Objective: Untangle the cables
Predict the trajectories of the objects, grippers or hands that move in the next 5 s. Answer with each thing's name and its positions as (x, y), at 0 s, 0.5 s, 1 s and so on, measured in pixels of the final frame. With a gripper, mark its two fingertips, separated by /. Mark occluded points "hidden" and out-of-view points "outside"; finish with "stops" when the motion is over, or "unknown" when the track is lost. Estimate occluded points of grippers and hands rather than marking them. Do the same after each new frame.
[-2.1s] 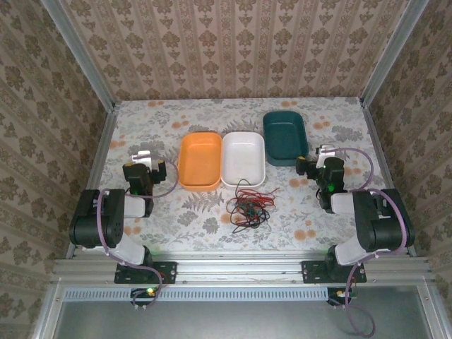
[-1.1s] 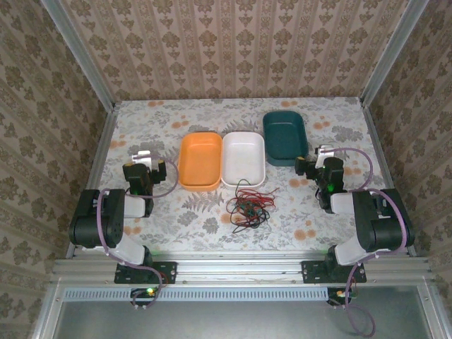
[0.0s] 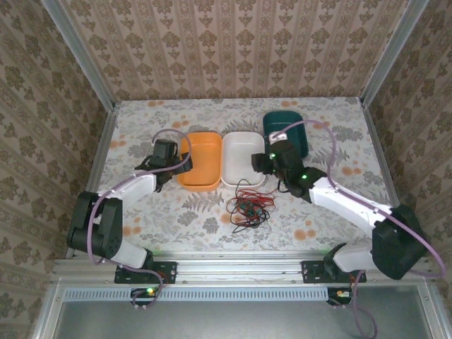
orange tray: (200, 161) (202, 159) (198, 143) (197, 142) (190, 143) stops
white tray: (243, 160) (244, 160) (244, 160) (243, 159) (238, 154) (237, 142) (236, 137) stops
red cable: (254, 199) (254, 199) (254, 199) (254, 199) (254, 199) (254, 199) (254, 199) (251, 199) (246, 191) stops
red cable: (255, 201) (255, 201) (255, 201) (255, 201) (255, 201) (255, 201) (255, 201) (253, 202) (246, 199) stops
red cable: (252, 203) (252, 203) (252, 203) (252, 203) (252, 203) (252, 203) (252, 203) (250, 205) (242, 201) stops
red cable: (249, 208) (249, 208) (249, 208) (249, 208) (249, 208) (249, 208) (249, 208) (247, 209) (239, 206) stops
robot's left gripper: (162, 165)/(185, 160) (180, 173)/(186, 171) (177, 149)/(182, 148) (191, 145)/(215, 149) (205, 164)/(228, 172) (202, 161)/(226, 167) (222, 169)/(242, 180) (238, 190)/(245, 196) (230, 179)/(233, 181) (230, 178)/(234, 180) (226, 179)/(233, 183)
robot's right gripper: (258, 155)/(277, 153) (253, 166)/(272, 163) (253, 165)/(271, 164) (259, 173)/(269, 172) (257, 161)/(259, 161) (253, 144)/(260, 146) (255, 147)/(266, 149) (265, 177)/(277, 177) (259, 179)/(270, 179) (255, 181)/(265, 181) (244, 180)/(253, 178)

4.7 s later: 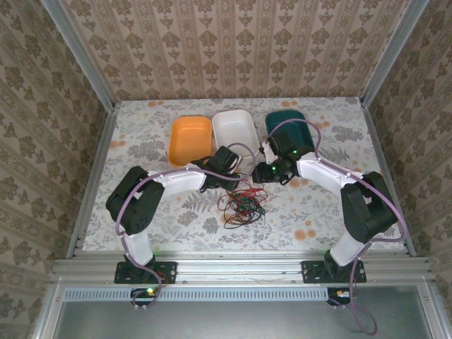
red cable: (246, 191) (246, 191) (249, 188) (256, 158) (295, 111) (290, 122) (286, 133) (284, 138) stops
red cable: (246, 199) (246, 199) (248, 198) (256, 195) (257, 196) (257, 196) (257, 197) (257, 197) (257, 197) (256, 198) (264, 188)
robot's left gripper: (229, 178)/(235, 181) (225, 180)/(233, 184) (226, 183)/(238, 190) (231, 182)/(243, 190) stops
robot's right gripper: (255, 179)/(265, 178) (243, 184)/(252, 182) (251, 177)/(251, 177) (265, 141)/(265, 141) (311, 103)/(312, 104) (309, 110)/(310, 110) (293, 136)/(293, 136) (296, 137)/(303, 142) (275, 158)/(284, 160) (275, 184)/(284, 184) (279, 187)/(279, 187)

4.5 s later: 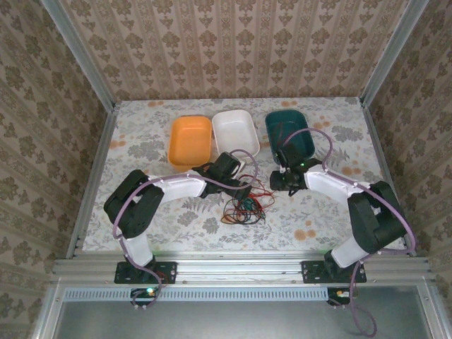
red cable: (256, 198) (264, 188) (273, 178) (289, 165) (305, 151) (311, 139) (304, 128) (297, 116) (290, 114) (282, 124) (282, 131)
robot's right gripper: (275, 184)/(284, 184) (279, 186)/(279, 186) (307, 127)/(308, 127) (355, 99)/(356, 99) (380, 80)/(380, 80) (390, 59)/(390, 59) (394, 35)/(395, 35) (351, 44)/(351, 44) (334, 37)/(335, 37) (293, 57)/(293, 57) (281, 59)/(281, 58)

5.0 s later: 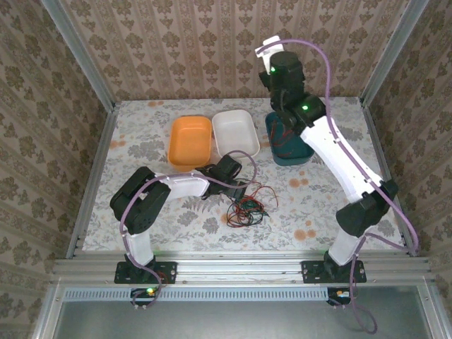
red cable: (282, 131) (284, 134) (286, 137) (287, 140) stops
red cable: (254, 200) (254, 200) (254, 199) (254, 199) (254, 199) (254, 199) (254, 199) (254, 199) (258, 187) (269, 165) (289, 141)
red cable: (243, 213) (243, 213) (243, 213) (243, 213) (243, 213) (243, 213) (243, 213) (243, 213) (250, 205) (256, 197) (258, 193)
black cable: (246, 211) (246, 211) (246, 211) (246, 211) (246, 211) (246, 211) (246, 211) (246, 211) (251, 204) (256, 196) (257, 192)
green cable: (251, 207) (251, 207) (251, 206) (251, 206) (251, 206) (251, 206) (251, 206) (251, 206) (255, 203) (259, 195) (260, 187)
robot's left gripper: (218, 179)/(239, 188) (218, 179)/(239, 188) (217, 179)/(238, 188) (217, 178)/(238, 187) (218, 175)/(240, 184) (217, 169)/(239, 177) (217, 174)/(239, 183) (219, 176)/(240, 187) (218, 180)/(239, 191) stops
robot's right gripper: (281, 59)/(282, 58) (273, 77)/(274, 77) (305, 83)/(305, 82) (290, 115)/(290, 115) (292, 130)/(297, 131) (291, 122)/(301, 125) (253, 182)/(262, 180) (264, 191)/(273, 188) (273, 180)/(273, 180) (298, 120)/(299, 120) (325, 97)/(326, 97)

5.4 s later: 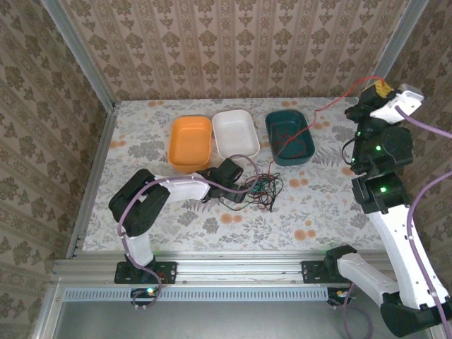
red cable: (307, 131) (301, 123) (280, 122) (276, 120) (278, 117) (281, 119) (287, 128) (291, 129) (288, 132) (289, 136) (287, 136)
robot's left gripper: (219, 182)/(240, 192) (217, 182)/(238, 193) (237, 147)/(258, 162) (249, 138)/(253, 140) (253, 105)/(253, 105) (272, 75)/(272, 75) (268, 113)/(273, 112) (265, 122)/(287, 120) (235, 114)/(258, 111) (222, 143)/(245, 139) (221, 142)/(245, 140)
robot's right gripper: (379, 82)/(380, 82) (363, 64)/(364, 64) (320, 83)/(320, 83) (318, 93)/(319, 93) (304, 127)/(304, 127) (297, 139)/(297, 140) (302, 143)/(303, 143) (311, 143)/(312, 143) (312, 149)/(313, 150) (304, 153)/(304, 153) (299, 143)/(299, 143)

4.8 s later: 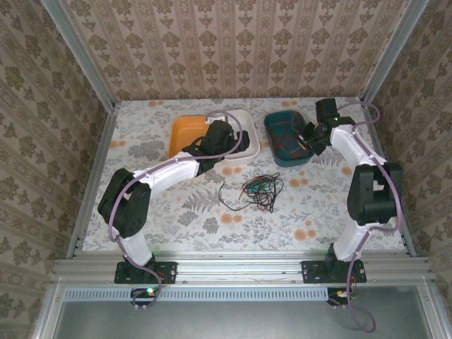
red cable: (257, 192) (257, 192) (257, 192) (257, 193) (258, 195) (259, 196) (259, 196) (259, 196) (262, 182) (267, 167) (279, 143)
robot's left gripper: (220, 141)/(243, 136) (224, 145)/(247, 148) (228, 151)/(251, 158) (239, 172)/(257, 185) (236, 175)/(254, 189) (231, 174)/(249, 186) (225, 176)/(244, 186) (226, 174)/(245, 185) (228, 171)/(247, 182) (236, 173)/(254, 185) (237, 176)/(254, 187)
robot's right gripper: (302, 144)/(302, 144) (290, 141)/(295, 144) (297, 133)/(306, 138) (271, 174)/(279, 175) (278, 187)/(285, 188) (283, 175)/(290, 176) (260, 175)/(264, 174) (264, 185)/(268, 184) (264, 185)/(264, 185) (268, 152)/(269, 152) (294, 117)/(294, 117)

